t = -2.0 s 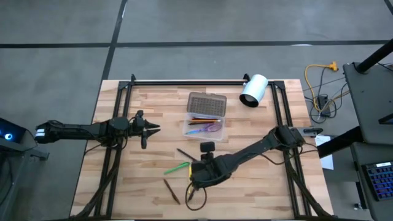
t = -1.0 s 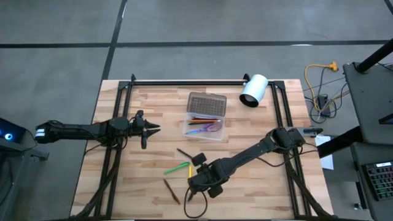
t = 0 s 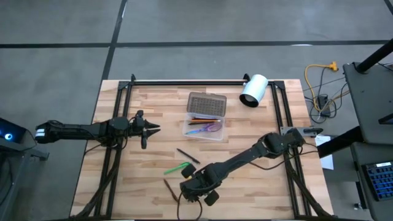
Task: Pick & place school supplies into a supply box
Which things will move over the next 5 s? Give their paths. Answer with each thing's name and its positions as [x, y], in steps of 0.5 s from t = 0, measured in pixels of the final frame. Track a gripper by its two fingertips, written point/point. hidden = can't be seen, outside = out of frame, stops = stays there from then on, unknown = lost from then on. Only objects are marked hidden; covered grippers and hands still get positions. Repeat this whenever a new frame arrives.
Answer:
black pen: [195, 188] [195, 188] [195, 188] [195, 188] [195, 188] [194, 187] [194, 187] [194, 187] [193, 185] [191, 182] [189, 179]
robot's right gripper: [195, 189]/[194, 187] [194, 185]/[193, 183] [199, 182]/[197, 181] [200, 182]/[198, 181] [199, 182]/[197, 181] [200, 183]/[198, 181] [201, 182]/[199, 181] [200, 182]/[199, 182] [200, 183]/[200, 183] [200, 184]/[200, 183] [197, 177]/[197, 177]

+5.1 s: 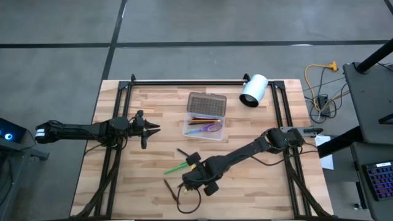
black pen: [189, 178] [189, 172] [191, 159] [193, 147] [195, 136] [199, 127] [202, 122] stops
robot's right gripper: [197, 175]/[196, 175] [196, 168]/[196, 168] [198, 156]/[198, 156] [200, 147]/[200, 147] [203, 139]/[203, 138] [209, 128]/[209, 127] [212, 122]/[212, 121] stops

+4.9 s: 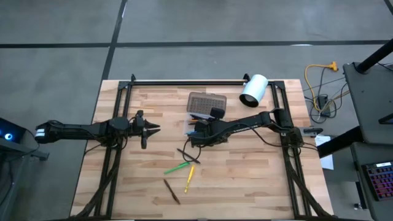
robot's right gripper: [210, 121]/[211, 121] [210, 122]/[211, 120] [209, 123]/[211, 119] [206, 125]/[207, 122] [199, 139]/[200, 136] [193, 150]/[194, 147] [190, 156]/[191, 154] [190, 156]/[191, 153] [189, 158]/[189, 156] stops

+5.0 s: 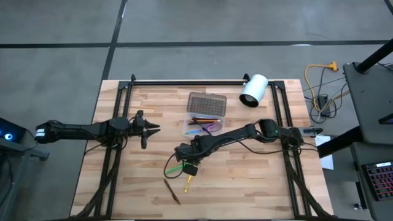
black pen: [189, 156] [189, 156] [189, 156] [189, 156] [189, 156] [189, 154] [188, 150] [188, 145] [188, 140] [191, 134] [196, 127]
robot's right gripper: [191, 159]/[192, 157] [191, 159]/[192, 157] [191, 161]/[192, 159] [192, 160]/[192, 159] [192, 159]/[192, 158] [192, 156]/[192, 155] [191, 152]/[191, 151] [190, 148]/[190, 147] [192, 142]/[192, 140] [196, 134]/[197, 133] [201, 128]/[201, 127]

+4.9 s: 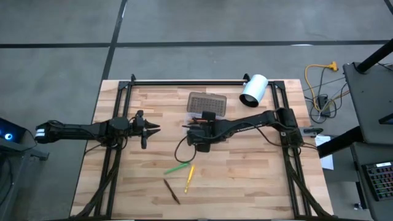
robot's right gripper: [201, 129]/[201, 128] [201, 125]/[202, 124] [206, 122]/[207, 121] [206, 124]/[206, 122] [205, 124]/[206, 122] [205, 123]/[206, 122] [204, 123]/[205, 122] [204, 123]/[205, 122] [204, 125]/[206, 120] [201, 126]/[203, 122] [197, 133]/[198, 128]

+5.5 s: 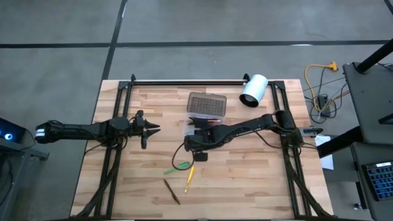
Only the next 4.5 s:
robot's right gripper: [194, 142]/[194, 137] [194, 147]/[193, 144] [197, 159]/[196, 156] [197, 166]/[195, 163] [192, 172]/[190, 170] [187, 178]/[185, 177] [193, 181]/[190, 180] [193, 181]/[190, 180] [195, 179]/[190, 178] [194, 177]/[189, 176]

